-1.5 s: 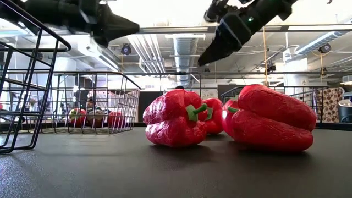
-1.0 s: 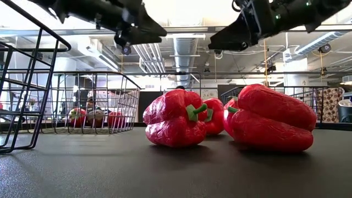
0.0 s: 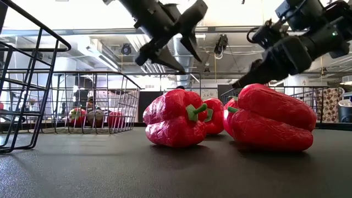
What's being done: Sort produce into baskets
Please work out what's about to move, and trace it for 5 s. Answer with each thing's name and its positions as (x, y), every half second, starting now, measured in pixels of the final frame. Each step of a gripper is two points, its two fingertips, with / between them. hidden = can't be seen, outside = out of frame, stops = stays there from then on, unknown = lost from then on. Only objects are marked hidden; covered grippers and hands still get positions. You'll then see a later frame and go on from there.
glossy red bell pepper: (209, 117) (208, 117) (207, 117) (207, 117) (204, 117) (201, 116) (199, 116) (203, 117) (204, 117) (206, 117) (187, 66)
left gripper: (201, 62)/(185, 72) (205, 77)/(186, 85) (208, 92)/(187, 97) (210, 101)/(189, 104) (210, 97)/(189, 99) (209, 96)/(187, 97) (210, 107)/(186, 108) (214, 107)/(190, 111) (214, 112)/(192, 113) (215, 116)/(193, 116) (193, 65)/(173, 64)
right gripper: (233, 87)/(232, 85) (228, 98)/(227, 93) (223, 110)/(222, 101) (219, 117)/(219, 106) (218, 117)/(217, 108) (218, 117)/(215, 112) (218, 116)/(215, 112) (218, 116)/(216, 111) (219, 116)/(217, 111) (219, 116)/(217, 111) (248, 113)/(242, 110)

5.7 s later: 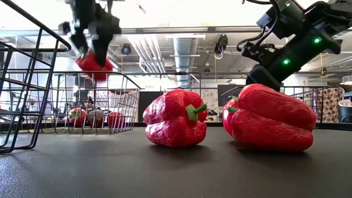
glossy red bell pepper: (95, 65) (85, 99) (84, 116) stops
small wrinkled red pepper: (175, 118) (175, 118) (175, 118) (175, 118) (175, 118) (175, 118) (175, 118) (175, 118) (173, 76) (109, 44) (65, 91)
left gripper: (103, 67)/(84, 59) (105, 83)/(86, 80) (124, 70)/(105, 69) (183, 21)/(169, 41) (194, 61)/(184, 75) (183, 85)/(181, 91) (157, 104)/(178, 99) (181, 127)/(184, 110) (186, 82)/(173, 75) (118, 50)/(109, 44) (80, 99)/(59, 91)
right gripper: (249, 111)/(243, 109) (245, 112)/(240, 109) (242, 112)/(237, 109) stops

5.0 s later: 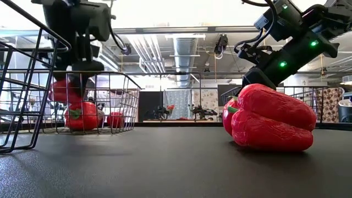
glossy red bell pepper: (81, 116) (100, 116) (106, 117) stops
small wrinkled red pepper: (65, 91) (74, 109) (79, 119) stops
long wrinkled red pepper: (272, 118) (272, 118) (272, 118) (272, 118) (272, 118) (272, 118) (263, 119) (261, 119) (219, 104) (166, 85) (124, 70)
black wire basket: (84, 102) (92, 102) (95, 102) stops
left gripper: (80, 99)/(59, 91) (83, 101)/(63, 91) (132, 54)/(116, 56) (192, 40)/(174, 47) (239, 69)/(216, 69) (276, 63)/(249, 74) (294, 116)/(262, 109) (298, 149)/(266, 129) (248, 130)/(220, 115) (184, 102)/(161, 93) (133, 80)/(114, 77)
right gripper: (241, 112)/(236, 109) (241, 112)/(236, 109) (241, 112)/(236, 109) (247, 108)/(242, 106) (257, 103)/(253, 100) (267, 94)/(265, 92) (273, 91)/(272, 82) (272, 85)/(272, 79) (271, 82)/(269, 78) (269, 81)/(267, 77) (267, 80)/(265, 76)

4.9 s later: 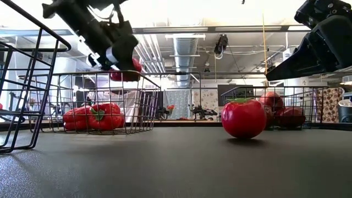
glossy red bell pepper: (105, 117) (105, 117) (105, 117) (105, 117) (105, 117) (103, 117) (102, 117) (102, 117) (102, 117) (99, 116) (97, 116)
small wrinkled red pepper: (78, 119) (78, 119) (78, 119) (78, 119) (78, 119) (77, 119) (77, 119) (77, 118) (76, 118) (73, 118) (70, 118)
long wrinkled red pepper: (124, 69) (122, 74) (120, 79) (118, 84) (113, 88) (109, 91) (124, 119) stops
left gripper: (134, 79)/(114, 76) (133, 83)/(112, 80) (132, 88)/(110, 85) (131, 92)/(107, 90) (128, 100)/(102, 95) (125, 91)/(97, 87) (156, 35)/(137, 43) (151, 51)/(136, 58) (148, 64)/(136, 71) (153, 61)/(140, 69) (157, 57)/(144, 68)
right gripper: (267, 80)/(266, 76) (265, 79)/(262, 75) (262, 78)/(259, 74) (260, 76)/(256, 73) (244, 49)/(250, 61) (257, 68)/(249, 62) (270, 78)/(265, 71) outside outside outside outside

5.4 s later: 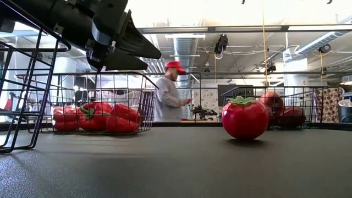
smooth red bell pepper: hidden hidden hidden hidden (195, 110) (168, 113) (168, 113) (167, 113) (167, 114) (167, 94) (167, 69)
left gripper: (161, 55)/(147, 67) (161, 56)/(147, 67) (162, 54)/(148, 64) (167, 47)/(157, 60) (196, 43)/(181, 58) (219, 39)/(192, 53) (175, 11)/(156, 37) (187, 30)/(150, 62) (199, 76)/(150, 88) (192, 79)/(151, 79) (182, 70)/(152, 61)
right gripper: outside outside outside outside (283, 90)/(260, 43) (268, 75)/(266, 73) (272, 65)/(271, 63) (272, 61)/(270, 59) (271, 62)/(269, 59) stops

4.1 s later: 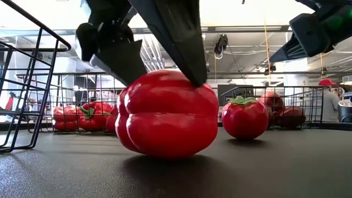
small wrinkled red pepper: (68, 118) (68, 118) (68, 118) (68, 118) (68, 118) (68, 118) (67, 118) (59, 119) (56, 119) stops
smooth red bell pepper: (167, 114) (167, 89) (167, 64) (145, 70) (122, 76) (101, 84) (97, 106) (95, 114) stops
red tomato: (245, 118) (245, 118) (245, 118) (245, 118) (245, 118) (245, 118) (245, 118) (245, 118) (245, 118) (245, 118) (232, 118)
left gripper: (200, 86)/(150, 92) (190, 77)/(151, 75) (180, 68)/(152, 58) (156, 74)/(133, 64) (132, 80)/(113, 71) (111, 90)/(94, 79) (109, 82)/(91, 72) (167, 39)/(147, 47) (221, 40)/(197, 50) (266, 74)/(233, 73) (270, 106)/(234, 97)
right gripper: (271, 62)/(269, 59) (271, 63)/(269, 60) (272, 64)/(269, 62) (276, 71)/(274, 68) (280, 78)/(278, 75) (283, 82)/(281, 80) stops

